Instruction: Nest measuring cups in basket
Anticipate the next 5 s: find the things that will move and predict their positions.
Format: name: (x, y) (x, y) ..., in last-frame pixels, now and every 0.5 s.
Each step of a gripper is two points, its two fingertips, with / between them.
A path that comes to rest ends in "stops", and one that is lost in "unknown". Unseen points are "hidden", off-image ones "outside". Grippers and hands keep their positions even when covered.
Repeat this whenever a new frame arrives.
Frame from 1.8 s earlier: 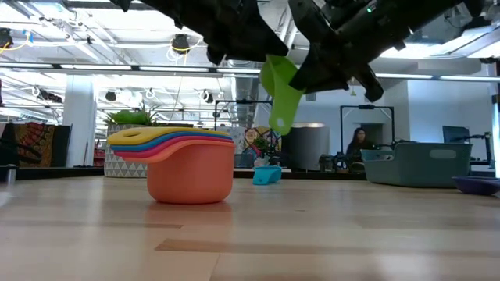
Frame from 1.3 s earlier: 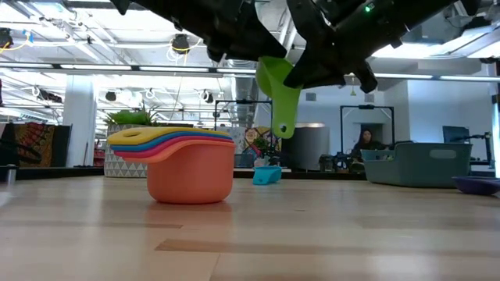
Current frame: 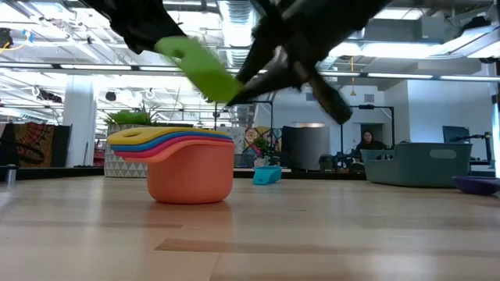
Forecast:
pink measuring cup: (182, 160) (182, 160) (181, 160) (180, 160) (180, 160) (181, 160) (186, 161) (190, 162) (193, 162) (196, 162) (197, 162)
blue measuring cup: (178, 151) (178, 151) (177, 151) (176, 151) (176, 151) (178, 152) (183, 153) (188, 154) (192, 155) (197, 155) (198, 155)
yellow measuring cup: (172, 144) (172, 144) (171, 144) (170, 144) (170, 144) (172, 144) (179, 144) (185, 145) (191, 145) (198, 146) (200, 146)
green measuring cup: (203, 71) (193, 91) (194, 111) (195, 131) (194, 135) stops
robot's left gripper: (195, 55)/(196, 50) (194, 57)/(195, 52) (195, 56)/(196, 51) (165, 85)/(164, 81) (105, 148)/(94, 139) (146, 150)/(134, 141) (143, 134)/(130, 122) (131, 133)/(119, 122) (153, 131)/(143, 119) (165, 126)/(156, 115) (144, 85)/(132, 70)
robot's right gripper: (223, 104)/(226, 107) (213, 115)/(218, 121) (203, 105)/(222, 127) (249, 106)/(270, 123) (234, 141)/(245, 152) (214, 116)/(225, 130) (224, 100)/(233, 114) (268, 142)/(275, 148) (229, 127)/(234, 133) (215, 124)/(219, 131) (249, 117)/(253, 122)

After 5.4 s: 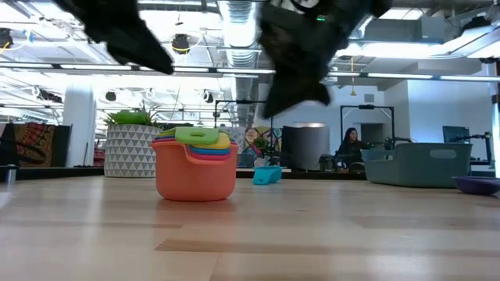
teal measuring cup: (267, 175) (267, 175) (267, 175) (267, 175) (265, 175) (253, 159) (229, 116) (200, 96) (196, 119) (198, 133) (198, 133)
robot's left gripper: (175, 70)/(173, 65) (222, 91)/(226, 88) (253, 122)/(259, 120) (264, 157)/(273, 157) (257, 174)/(263, 175) (254, 157)/(254, 157) (226, 112)/(226, 112) (197, 90)/(197, 90) (191, 112)/(192, 111) (189, 113)/(196, 106) (204, 74)/(209, 70)
robot's right gripper: (261, 116)/(264, 118) (337, 122)/(339, 123) (345, 146)/(349, 150) (358, 139)/(367, 148) (365, 135)/(374, 146) (372, 136)/(380, 145) (373, 126)/(380, 137) (361, 126)/(369, 136) (361, 125)/(369, 136) (364, 128)/(372, 139) (391, 105)/(398, 116)

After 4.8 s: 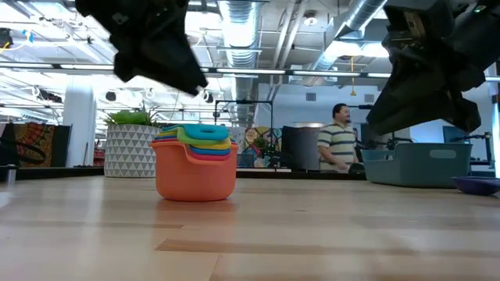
purple measuring cup: (484, 186) (484, 186) (484, 186) (484, 186) (484, 186) (484, 186) (484, 186) (484, 186) (483, 186) (451, 187) (420, 187)
robot's left gripper: (200, 91)/(207, 85) (198, 105)/(200, 104) (201, 106)/(202, 106) (190, 115)/(192, 116) (189, 114)/(191, 114) (184, 115)/(185, 116) (173, 119)/(175, 120) (171, 120)/(172, 121) (172, 118)/(173, 119) (171, 120)/(172, 121) (171, 113)/(173, 114)
robot's right gripper: (368, 123)/(376, 134) (466, 132)/(474, 138) (474, 153)/(491, 150) (466, 171)/(481, 167) (469, 174)/(480, 171) (468, 174)/(479, 171) (455, 175)/(466, 174) (463, 174)/(469, 174) (483, 182)/(485, 182) (418, 183)/(419, 183) (403, 163)/(408, 163)

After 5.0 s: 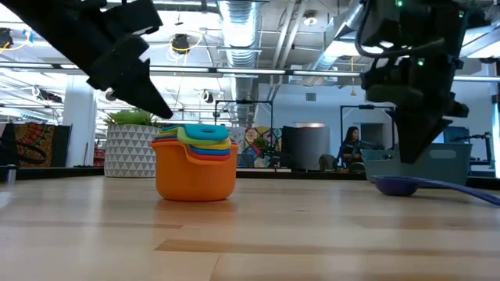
purple measuring cup: (420, 187) (420, 187) (375, 174) (309, 137) (247, 88) (216, 67) (218, 82) (215, 101) (202, 115) (201, 127) (205, 128)
robot's left gripper: (171, 113)/(173, 114) (173, 108)/(174, 109) (173, 108)/(175, 109) (176, 109)/(178, 110) (186, 90)/(188, 90) (189, 70)/(191, 69) (188, 70)/(191, 69) (188, 71)/(191, 70) (187, 71)/(189, 70) (181, 73)/(182, 72) (114, 84)/(106, 81)
robot's right gripper: (403, 163)/(408, 163) (391, 173)/(398, 173) (383, 193)/(385, 193) (269, 107)/(271, 109) (247, 84)/(249, 88) (219, 87)/(220, 89) (225, 91)/(225, 92) (223, 114)/(224, 114) (211, 122)/(220, 131) (198, 88)/(215, 109) (266, 102)/(277, 114)

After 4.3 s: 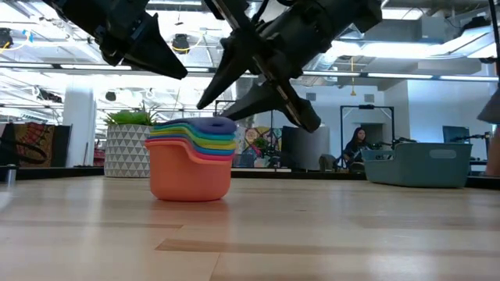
orange measuring cup: (190, 172) (191, 172) (192, 172) (193, 172) (200, 171) (207, 170) (214, 169) stops
pink measuring cup: (192, 161) (194, 161) (196, 161) (198, 161) (205, 161) (212, 160) (219, 160) stops
blue measuring cup: (194, 154) (196, 154) (198, 154) (200, 154) (208, 154) (215, 153) (223, 153) stops
yellow measuring cup: (195, 146) (198, 146) (200, 146) (202, 146) (210, 146) (218, 146) (227, 147) stops
green measuring cup: (196, 140) (199, 140) (202, 140) (205, 140) (213, 141) (221, 141) (229, 141) stops
teal measuring cup: (197, 133) (200, 134) (203, 135) (206, 135) (215, 136) (223, 136) (231, 137) stops
purple measuring cup: (200, 126) (204, 127) (207, 129) (211, 130) (218, 131) (226, 132) (234, 133) stops
robot's left gripper: (187, 71)/(189, 70) (146, 65)/(142, 62) (130, 140)/(122, 140) (183, 143)/(179, 141) (203, 136)/(200, 134) (214, 136)/(212, 134) (238, 117)/(238, 115) (175, 96)/(168, 92) (190, 151)/(185, 150) (213, 157)/(211, 157) (224, 152)/(222, 152)
robot's right gripper: (198, 108)/(214, 126) (239, 74)/(251, 90) (250, 137)/(259, 146) (242, 146)/(249, 154) (263, 153)/(269, 159) (297, 109)/(302, 115) (337, 110)/(339, 114) (277, 135)/(290, 140) (275, 161)/(282, 164) (269, 148)/(276, 152) (271, 106)/(283, 120)

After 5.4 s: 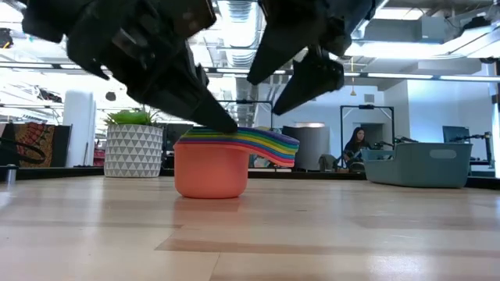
orange measuring cup: (215, 169) (215, 169) (215, 169) (215, 169) (214, 169) (214, 169) (213, 168) (212, 167) (217, 166) (233, 160) (235, 159)
pink measuring cup: (220, 160) (220, 160) (220, 160) (220, 160) (220, 159) (220, 159) (218, 159) (218, 158) (221, 156) (235, 151) (236, 150)
blue measuring cup: (223, 153) (223, 153) (223, 153) (223, 153) (223, 152) (223, 152) (221, 152) (221, 151) (224, 149) (237, 144) (237, 143)
yellow measuring cup: (226, 147) (226, 147) (226, 147) (226, 147) (226, 146) (227, 146) (225, 145) (225, 145) (228, 143) (238, 138) (238, 136)
green measuring cup: (229, 141) (229, 141) (229, 141) (229, 141) (229, 141) (230, 141) (228, 141) (228, 140) (230, 138) (240, 132) (239, 131)
teal measuring cup: (231, 137) (231, 137) (231, 137) (231, 137) (232, 137) (232, 137) (231, 136) (230, 135) (233, 134) (241, 128) (240, 126)
purple measuring cup: (237, 133) (237, 133) (237, 133) (237, 133) (236, 133) (236, 133) (235, 133) (234, 132) (236, 130) (243, 124) (242, 122)
robot's left gripper: (232, 130)/(231, 129) (205, 75)/(203, 72) (196, 68)/(195, 66) (195, 74)/(193, 72) (195, 74)/(193, 72) (194, 75)/(193, 73) (192, 78)/(191, 77) (190, 81)/(189, 80) (184, 83)/(183, 83) (169, 56)/(169, 54) (167, 57)/(167, 56)
robot's right gripper: (252, 84)/(276, 116) (245, 107)/(273, 126) (233, 130)/(265, 142) (240, 153)/(268, 161) (256, 164)/(275, 166) (262, 168)/(272, 166) (256, 167)/(263, 168) (258, 167)/(263, 167) (266, 170)/(270, 170) (277, 144)/(279, 145) (275, 141)/(278, 142)

